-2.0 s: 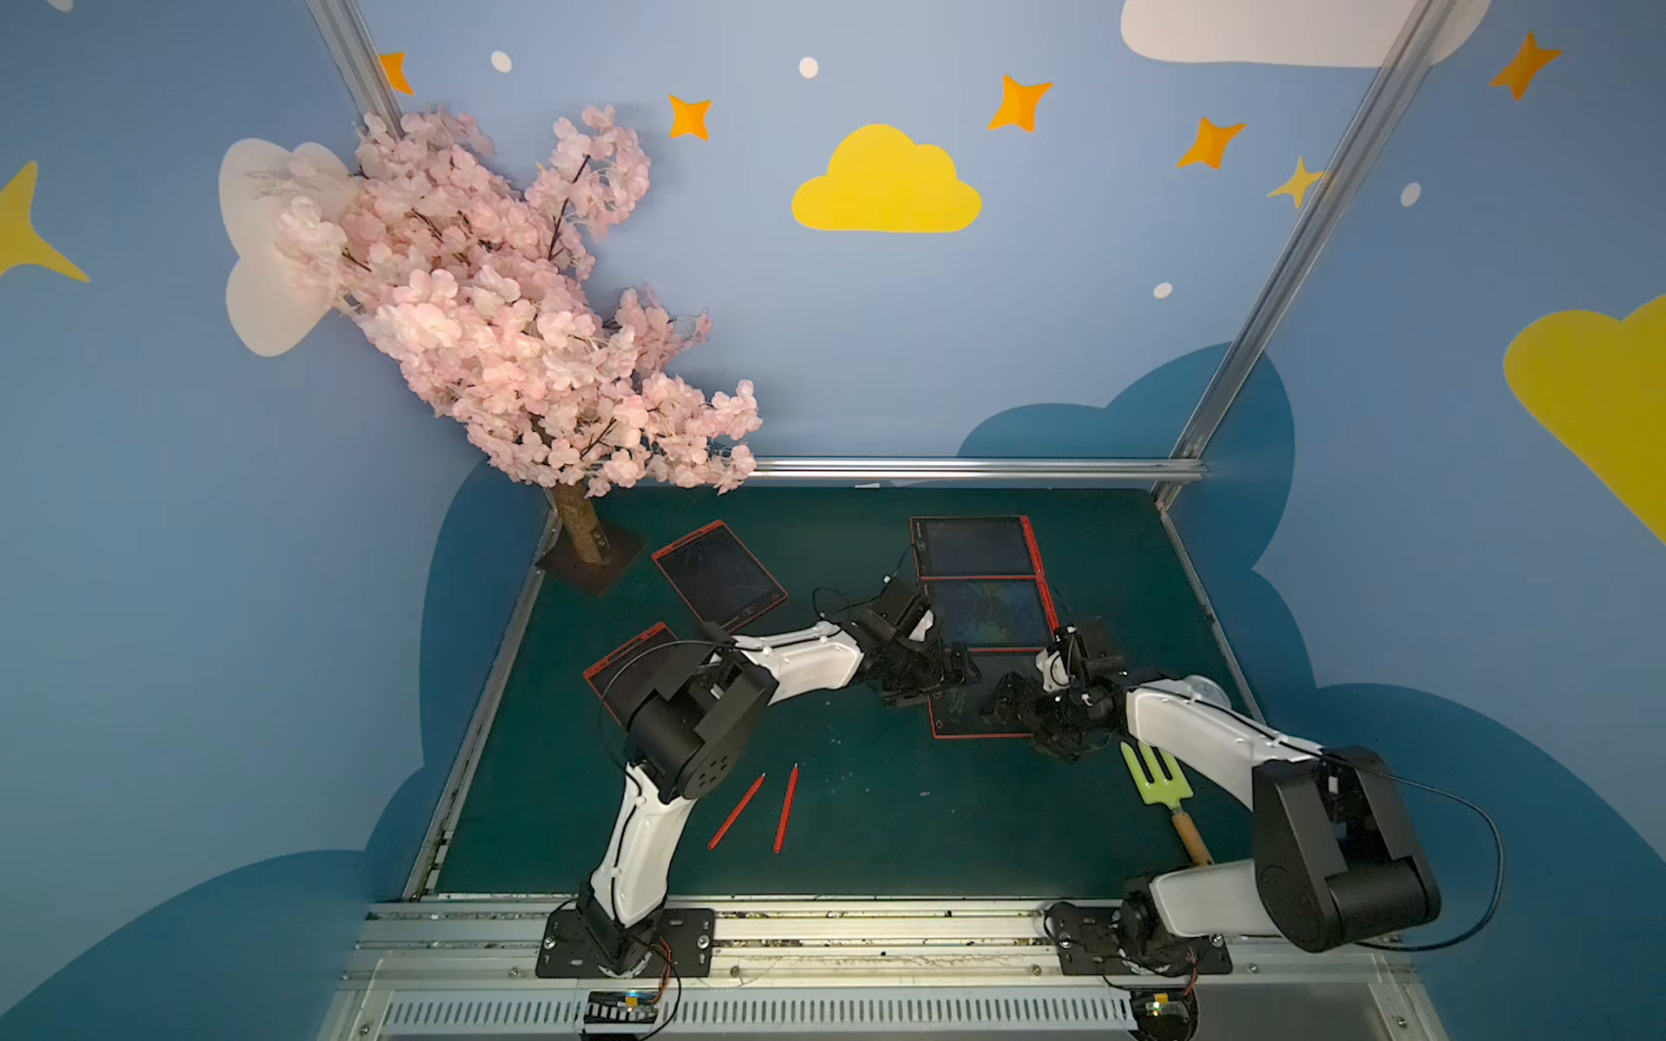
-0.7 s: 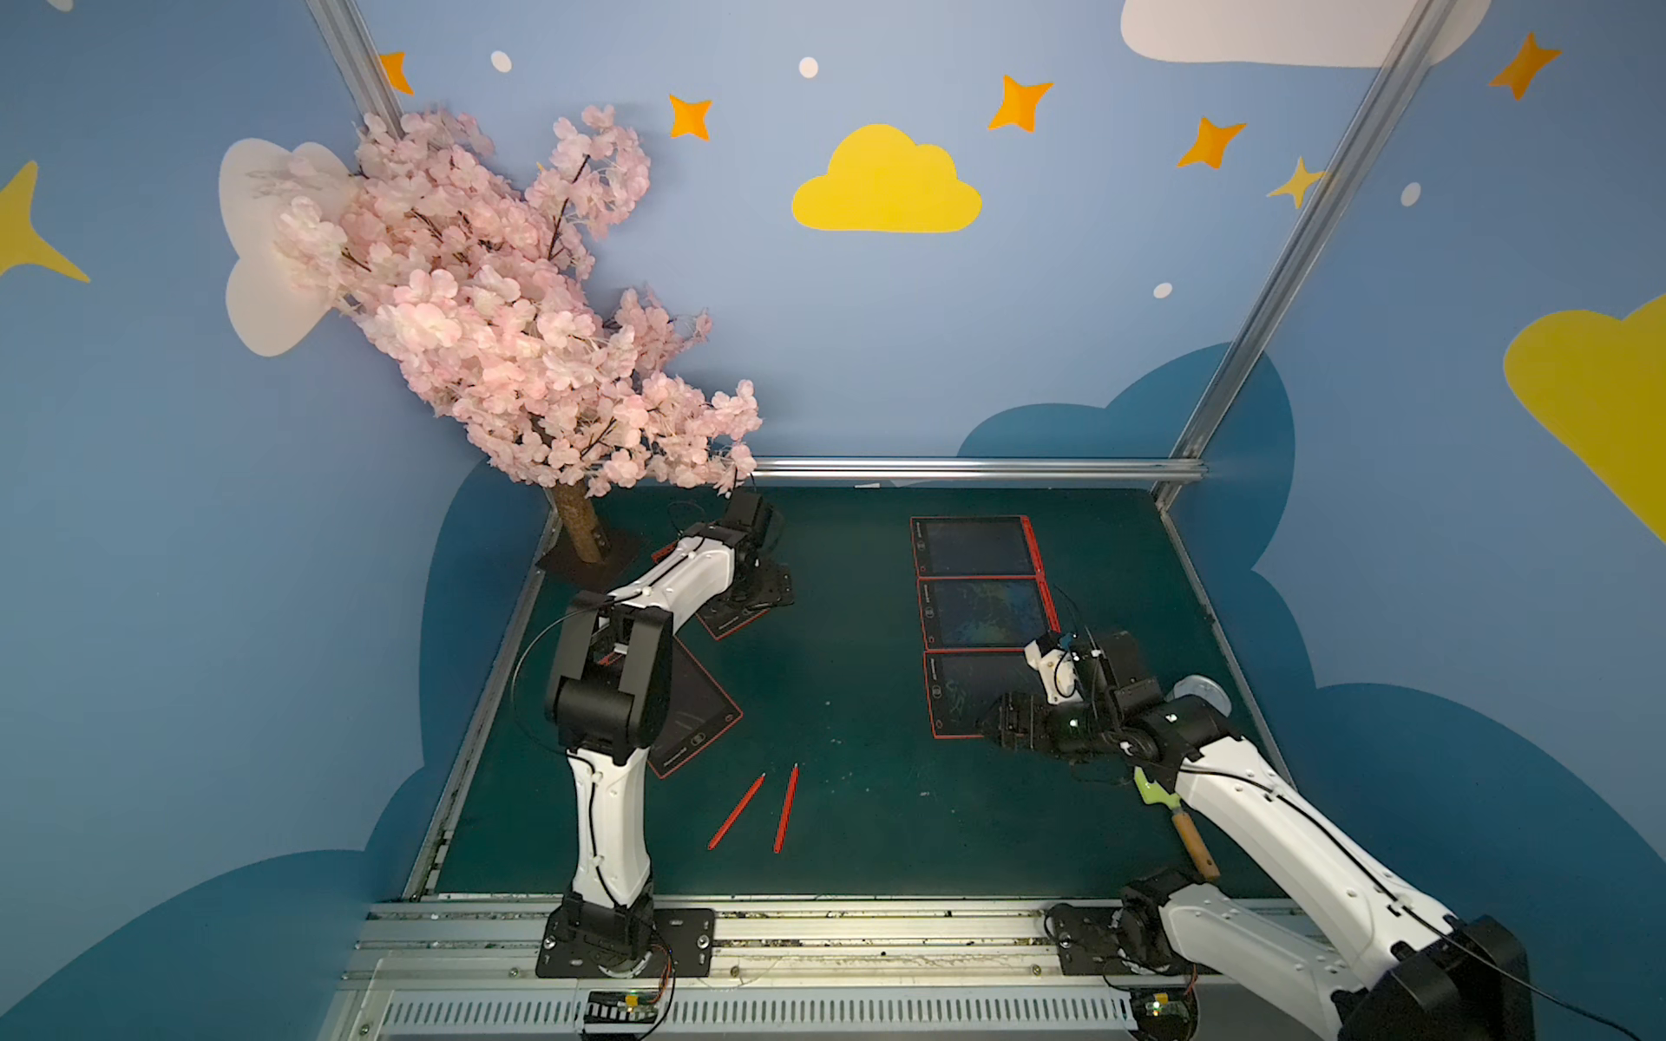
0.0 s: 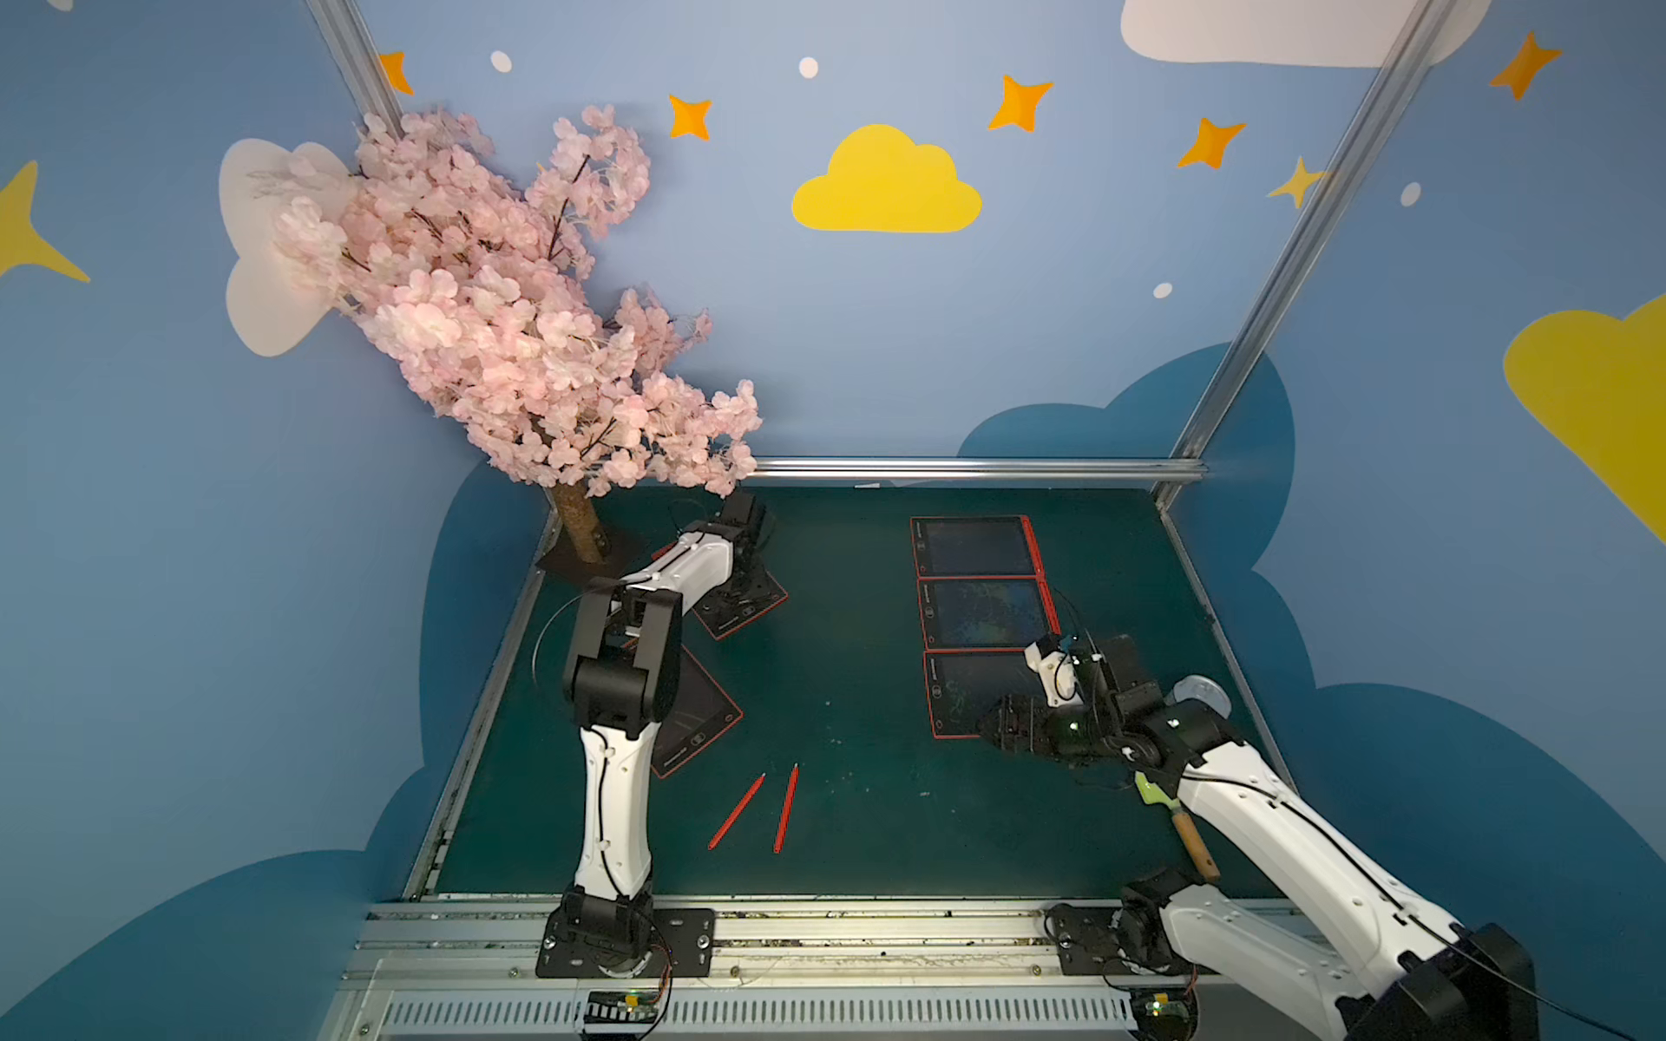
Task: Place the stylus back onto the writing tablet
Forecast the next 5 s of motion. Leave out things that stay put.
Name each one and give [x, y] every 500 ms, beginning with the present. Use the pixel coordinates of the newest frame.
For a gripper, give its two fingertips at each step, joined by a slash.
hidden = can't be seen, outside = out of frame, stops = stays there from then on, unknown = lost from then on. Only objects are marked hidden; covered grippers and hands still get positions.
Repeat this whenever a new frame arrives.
red-framed writing tablet: [719, 578] [719, 578] [719, 578] [719, 578] [719, 578] [719, 578] [719, 578] [724, 581] [737, 588] [763, 609] [792, 639]
left gripper: [755, 599]/[729, 593] [763, 601]/[737, 596] [773, 606]/[747, 601] [804, 640]/[776, 635] [788, 603]/[761, 598] [772, 593]/[745, 589] [767, 597]/[741, 595] [775, 601]/[749, 598] [789, 609]/[763, 606] [818, 635]/[791, 632] [849, 670]/[821, 669]

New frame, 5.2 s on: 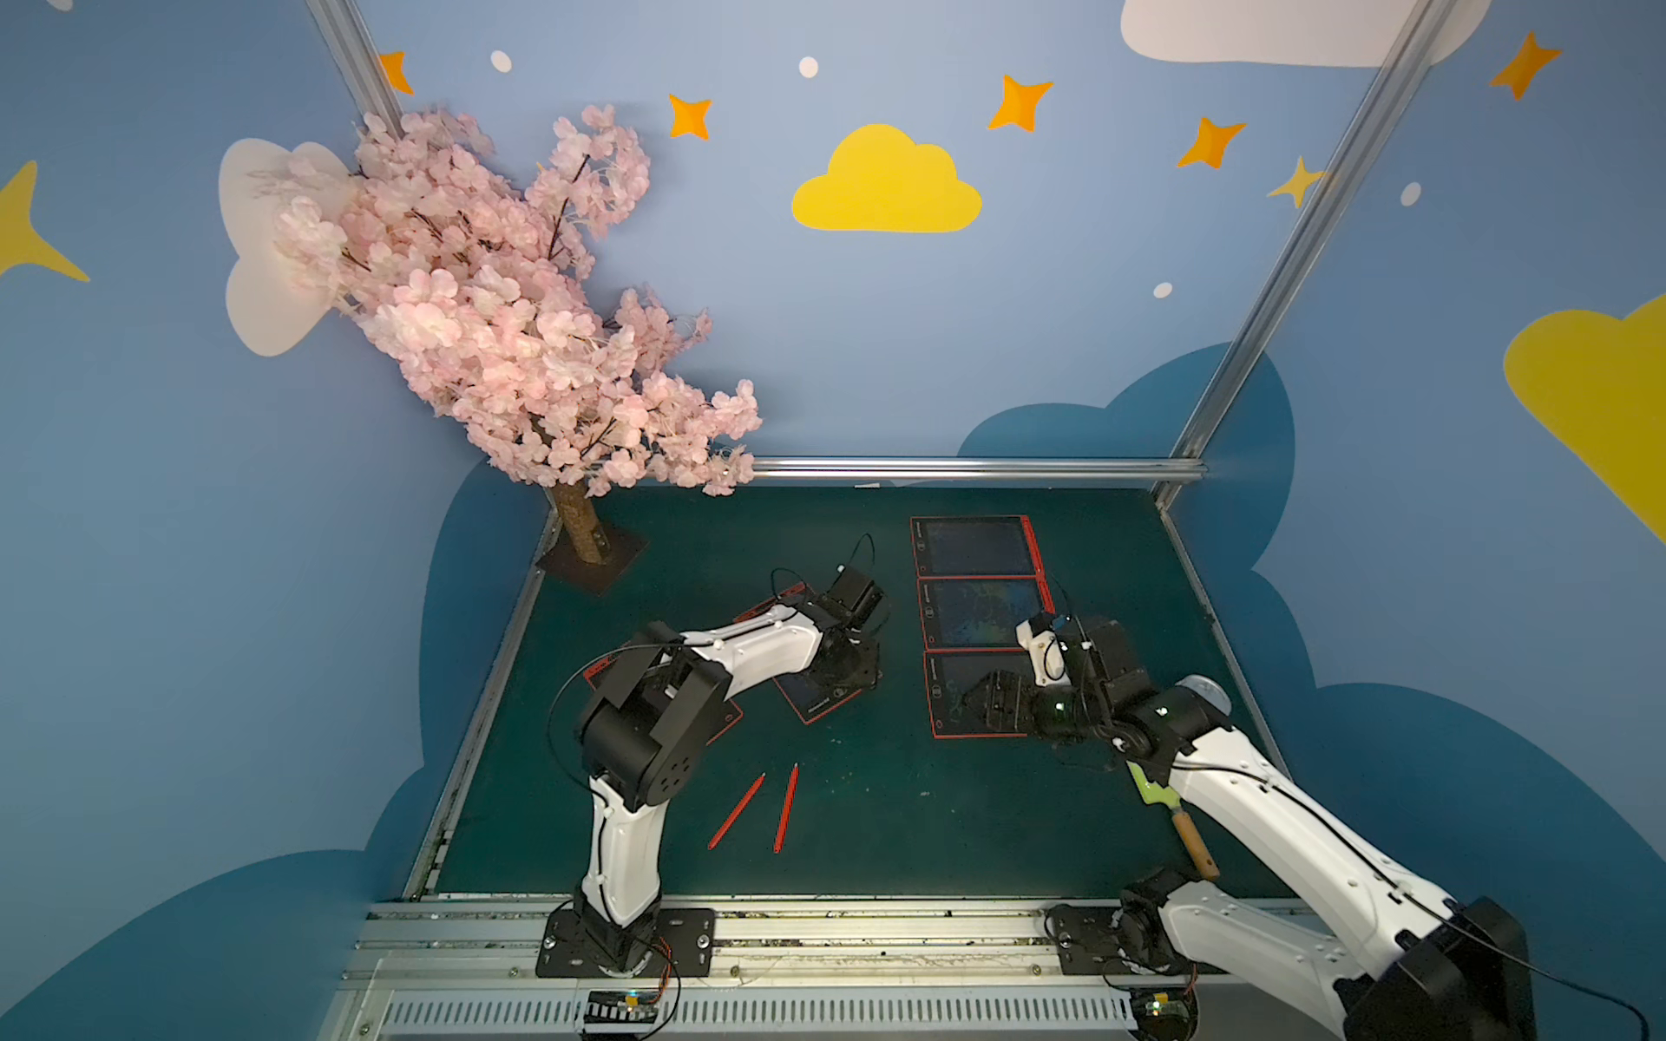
red-framed writing tablet: [804, 653] [815, 671] [815, 671] [815, 671] [815, 671] [817, 669] [830, 665] stops
left gripper: [862, 687]/[833, 687] [841, 697]/[838, 674] [784, 669]/[778, 640] [788, 659]/[781, 630] [793, 650]/[785, 622] [802, 646]/[795, 620] [821, 633]/[811, 611] [838, 613]/[827, 590] [822, 617]/[812, 594] [824, 657]/[814, 631] [831, 704]/[823, 676]
right gripper: [958, 713]/[963, 690] [914, 677]/[921, 653] [869, 679]/[877, 656] [864, 678]/[871, 654] [858, 677]/[866, 653] [852, 677]/[860, 653] [845, 679]/[853, 655] [835, 692]/[841, 668] [841, 678]/[849, 653] [854, 646]/[862, 621] [867, 611]/[875, 587]

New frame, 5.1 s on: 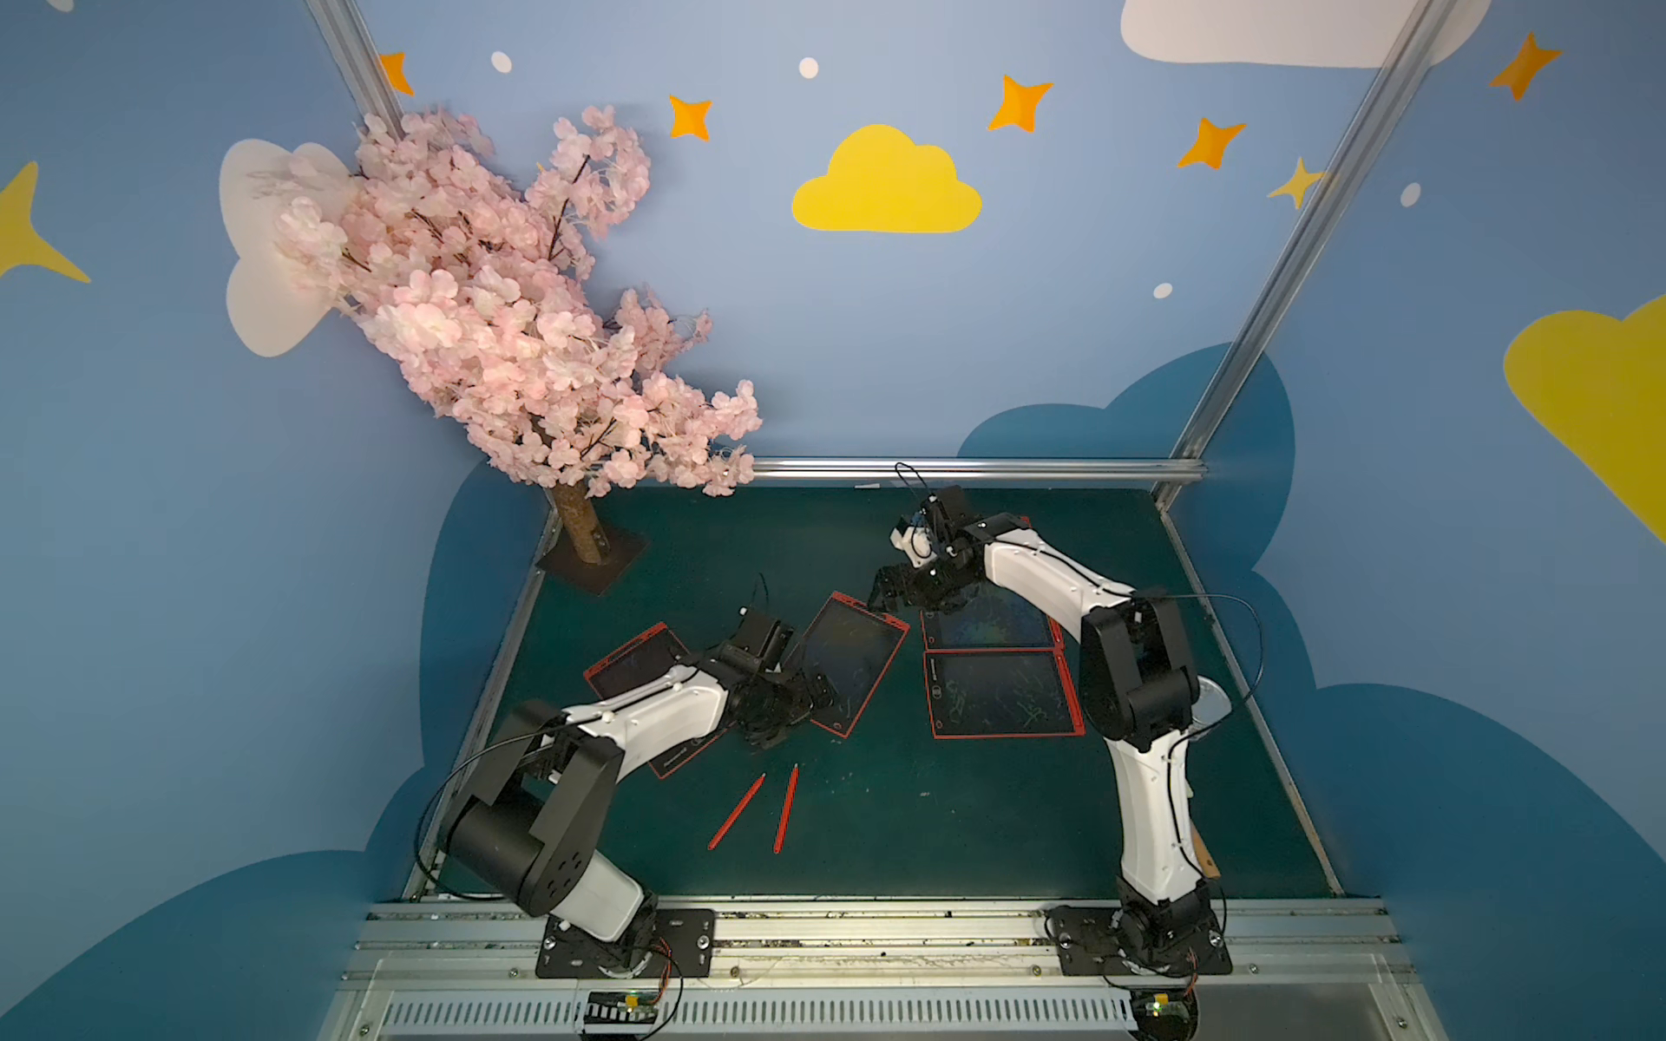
left gripper: [833, 713]/[825, 684] [841, 699]/[833, 671] [843, 686]/[834, 660] [826, 671]/[814, 645] [807, 661]/[796, 635] [794, 656]/[786, 630] [791, 739]/[786, 716] [795, 779]/[779, 778] stops
right gripper: [869, 604]/[877, 580] [864, 608]/[872, 585] [862, 615]/[869, 591] [859, 637]/[866, 612] [863, 667]/[871, 640] [875, 695]/[882, 666] [901, 708]/[906, 682] [907, 728]/[912, 702] stops

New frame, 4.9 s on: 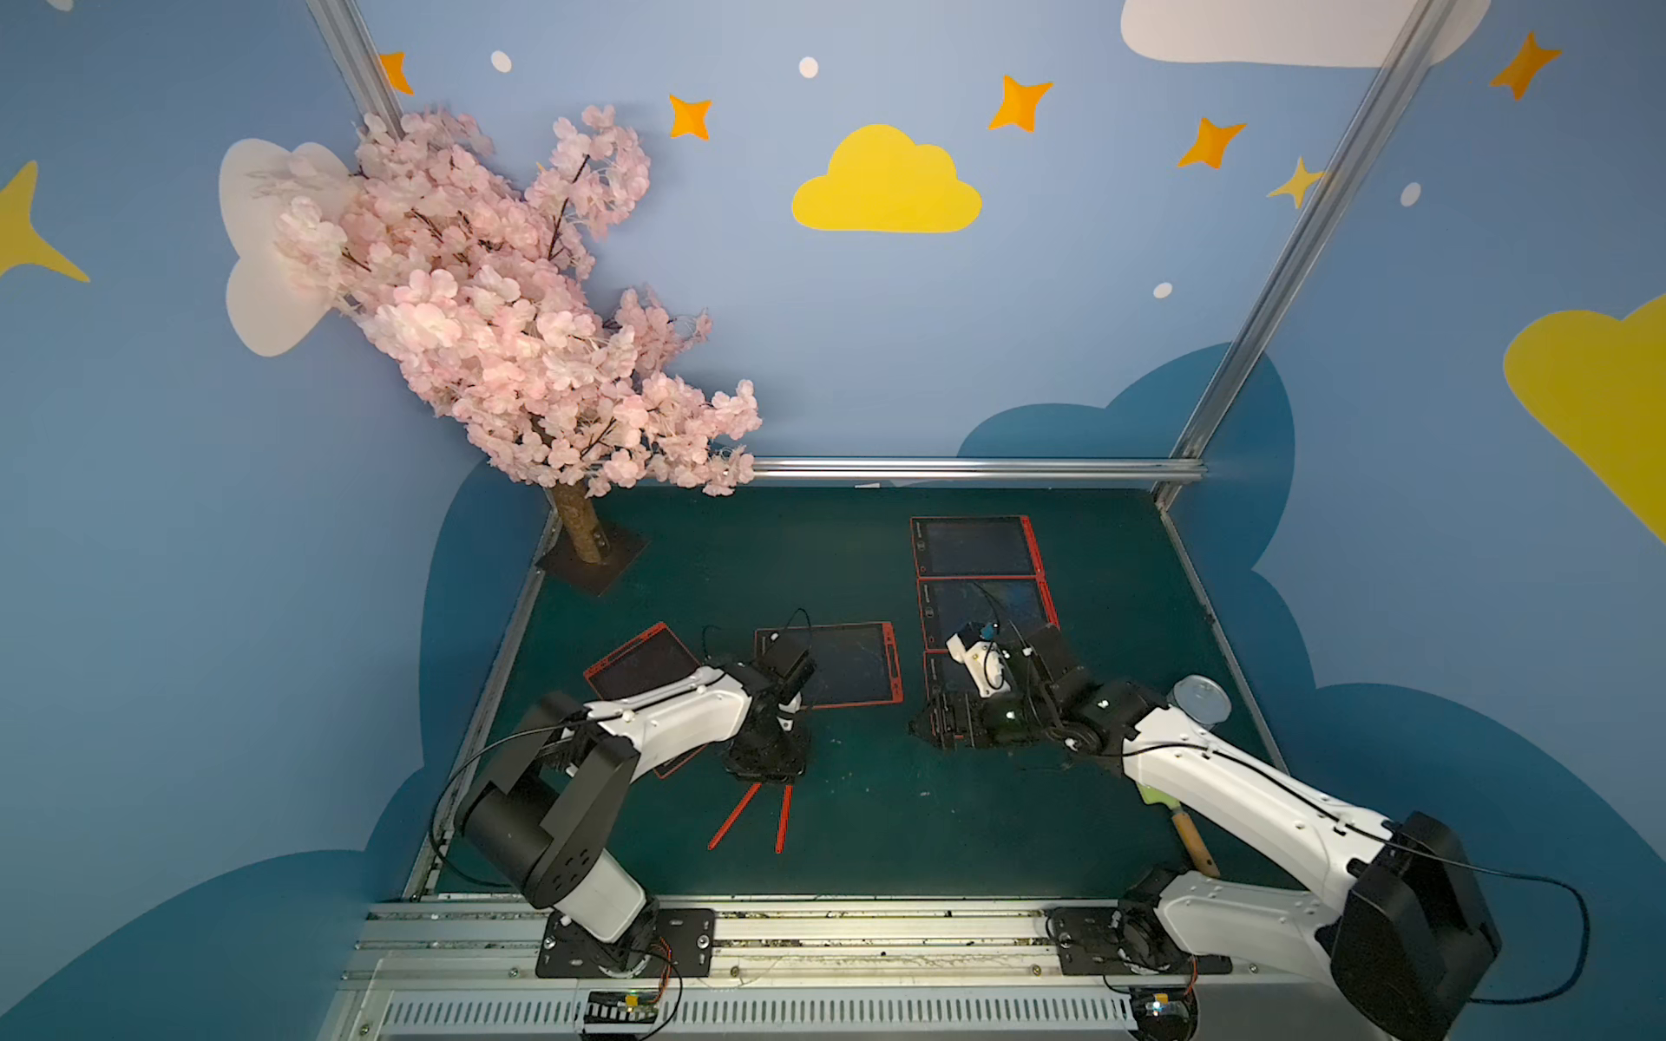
red stylus: [786, 807] [786, 807] [786, 807] [787, 807] [788, 807] [789, 807] [789, 807] [792, 807] [805, 796] [854, 746] [880, 713]
left gripper: [799, 776]/[786, 776] [797, 773]/[786, 773] [797, 773]/[786, 773] [797, 772]/[787, 772] [797, 771]/[788, 771] [797, 770]/[789, 770] [800, 770]/[789, 770] [802, 770]/[792, 770] [814, 761]/[804, 759] [856, 717]/[850, 709] [877, 684]/[872, 677]
right gripper: [908, 734]/[914, 708] [908, 734]/[914, 708] [908, 734]/[914, 708] [908, 734]/[914, 708] [908, 734]/[914, 708] [908, 734]/[914, 708] [909, 734]/[914, 708] [912, 734]/[917, 708] [921, 734]/[926, 708] [950, 738]/[952, 710] [934, 747]/[937, 718]

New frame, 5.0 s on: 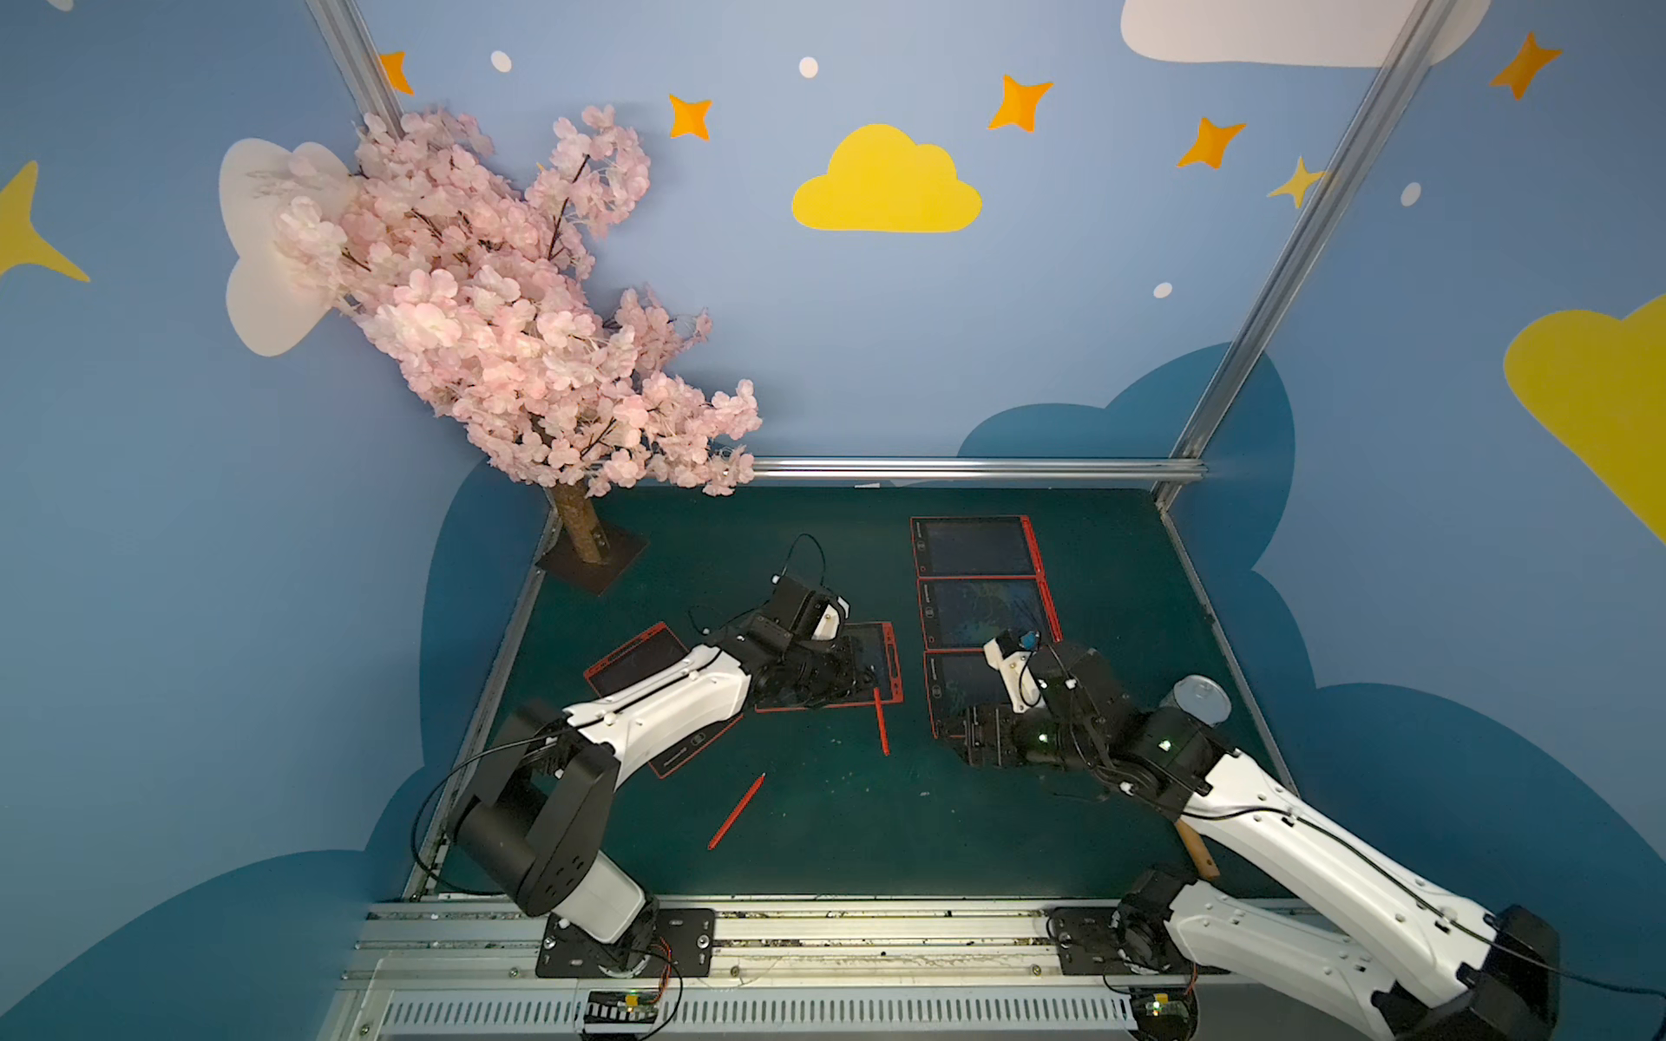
red stylus: [880, 713] [891, 704] [899, 703] [902, 705] [903, 705] [904, 705] [907, 704] [912, 692] [901, 663] stops
left gripper: [877, 684]/[872, 677] [888, 678]/[883, 670] [897, 675]/[891, 667] [899, 674]/[894, 666] [901, 674]/[895, 666] [901, 676]/[895, 666] [895, 682]/[890, 663] [868, 690]/[864, 666] [850, 734]/[850, 705] [841, 747]/[841, 718] [843, 747]/[843, 718]
right gripper: [934, 747]/[937, 718] [915, 736]/[918, 710] [901, 726]/[907, 702] [901, 720]/[908, 707] [901, 718]/[908, 710] [901, 718]/[909, 710] [905, 718]/[913, 710] [909, 710]/[917, 702] [899, 679]/[906, 671] stops

